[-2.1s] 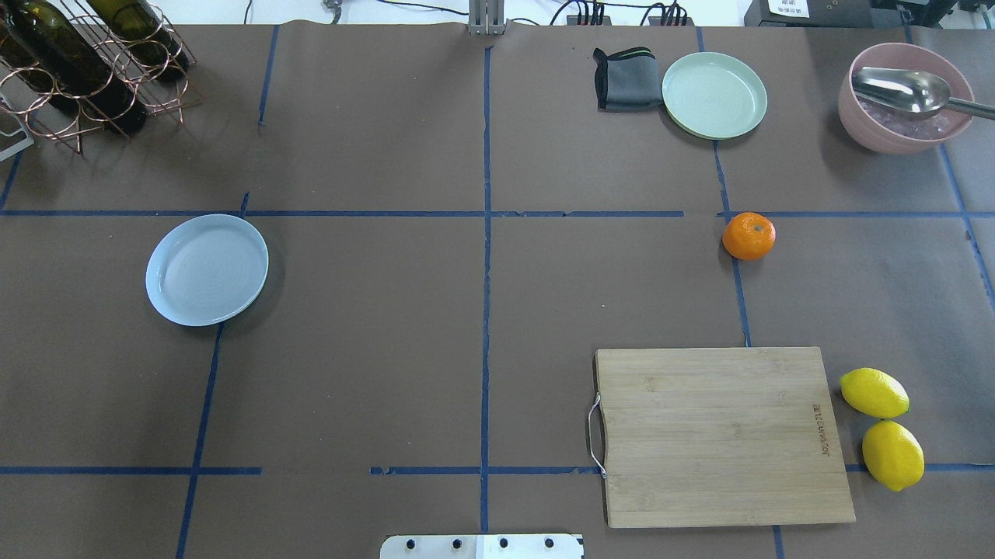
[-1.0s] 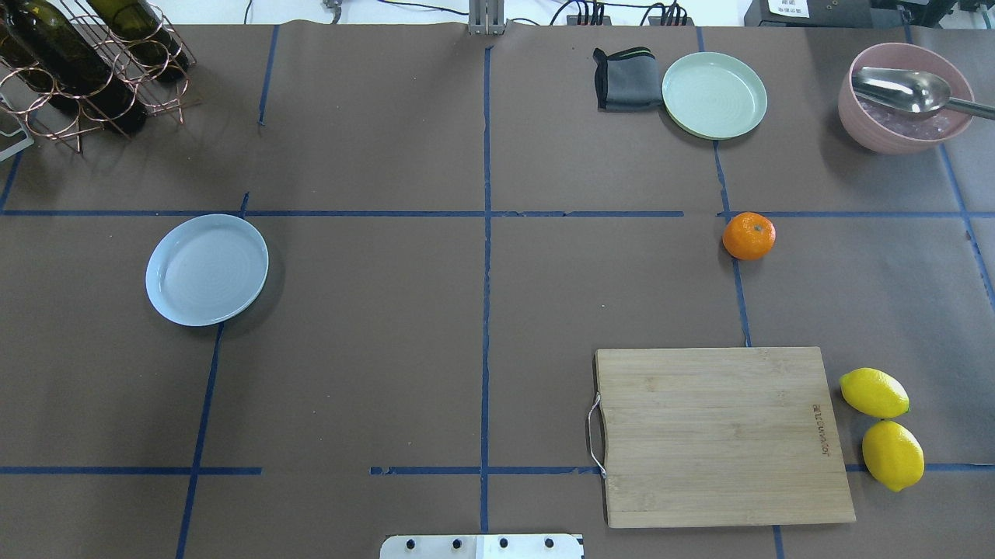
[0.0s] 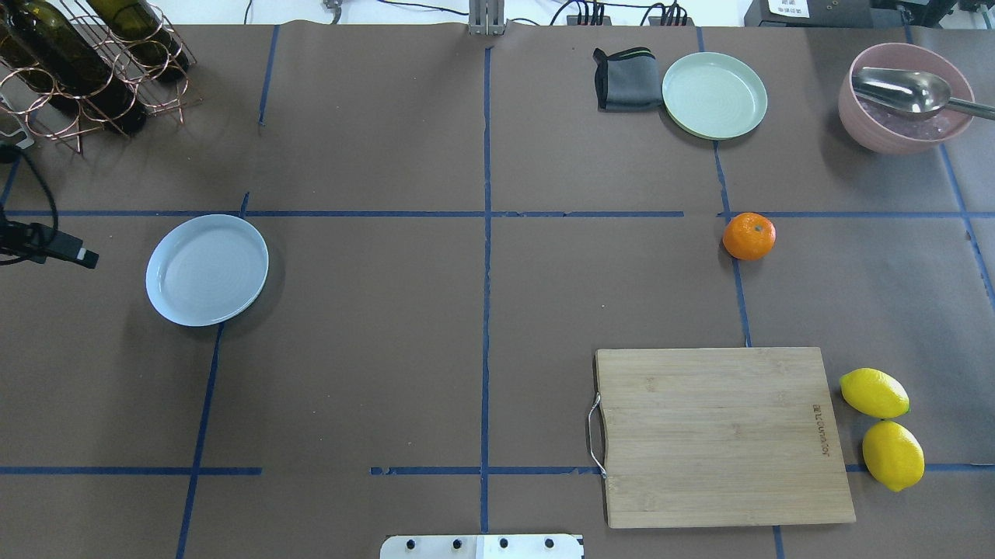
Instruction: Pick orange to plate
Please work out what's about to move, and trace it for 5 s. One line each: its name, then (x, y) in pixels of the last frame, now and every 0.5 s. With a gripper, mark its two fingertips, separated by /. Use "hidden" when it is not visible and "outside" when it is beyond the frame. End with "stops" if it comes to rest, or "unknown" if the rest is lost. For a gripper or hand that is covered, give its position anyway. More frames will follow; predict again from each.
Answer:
light blue plate: (207, 270) (207, 270) (207, 270) (230, 273) (320, 280) (444, 289) (489, 292) stops
robot's left gripper: (45, 258)/(92, 264) (109, 269)/(155, 272) (139, 278)/(174, 280) (168, 277)/(169, 277) (263, 247)/(265, 247) (417, 295)/(419, 295) (431, 300)/(432, 300) (431, 302)/(436, 301) (427, 288)/(458, 281) (423, 282)/(455, 273) (421, 281)/(453, 273)
robot's right gripper: outside outside outside outside outside outside outside (975, 210)/outside (888, 209)/(936, 197) (779, 219)/(831, 217) (737, 226)/(789, 226)

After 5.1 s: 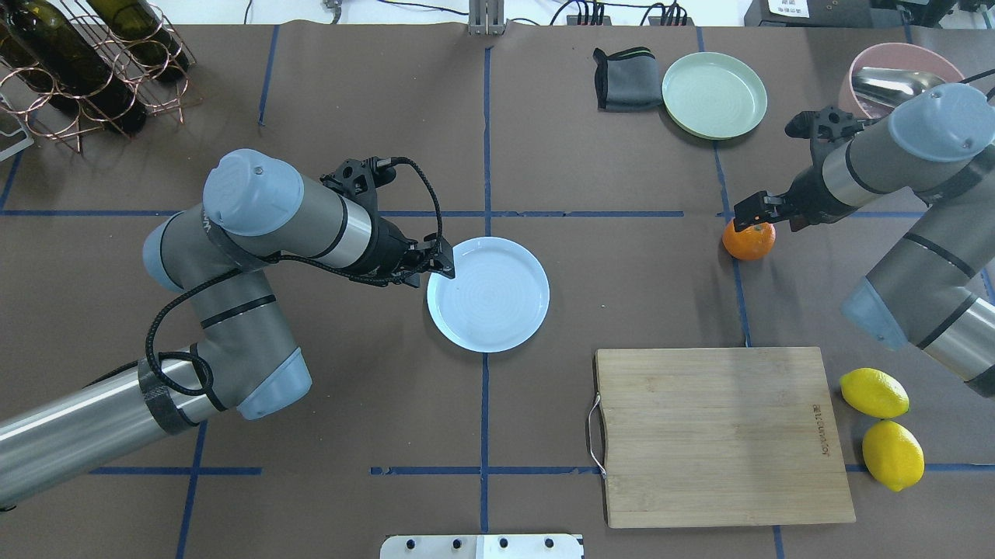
orange: (749, 236) (750, 236) (753, 237) (754, 239) (730, 234) (649, 229) (529, 283) (501, 291) (495, 287) (490, 284) (490, 281)
robot's left gripper: (420, 281)/(452, 273) (419, 283)/(451, 274) (418, 282)/(451, 273) (417, 282)/(451, 273) (420, 278)/(454, 269) (380, 257)/(413, 248) (286, 228)/(321, 223) (232, 224)/(271, 218) stops
robot's right gripper: (735, 227)/(787, 226) (724, 227)/(775, 225) (726, 235)/(777, 234) (726, 239)/(775, 237) (714, 235)/(755, 236) (611, 223)/(653, 232) (491, 281)/(535, 290) (484, 291)/(528, 298) (465, 280)/(509, 288) stops

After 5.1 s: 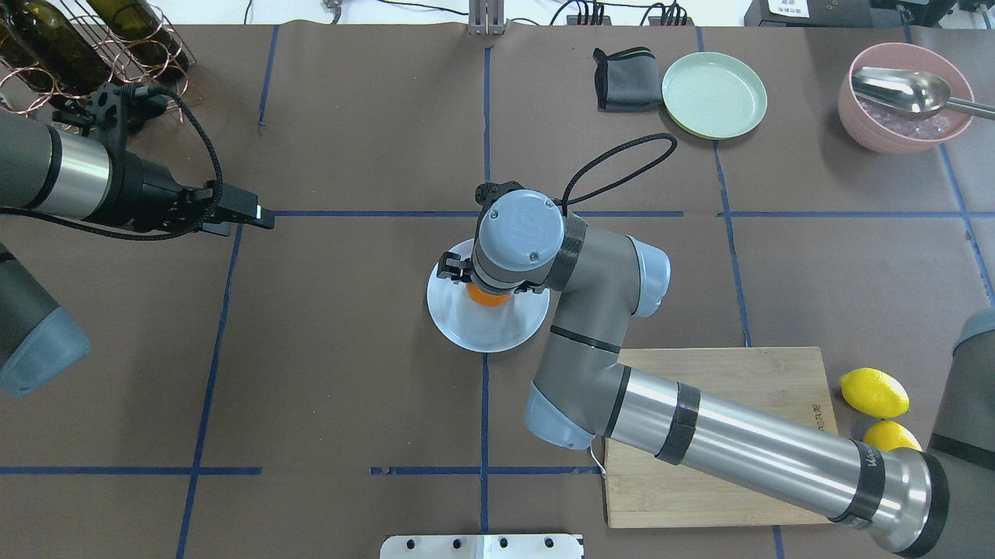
robot's left gripper: (232, 228)/(272, 221) (228, 229)/(269, 223) (174, 238)/(214, 244) (25, 191)/(67, 213) outside outside outside outside outside outside outside
robot's right gripper: (458, 279)/(513, 287) (478, 257)/(536, 265) (620, 246)/(682, 245) (818, 221)/(876, 208) (992, 220)/outside outside outside stops

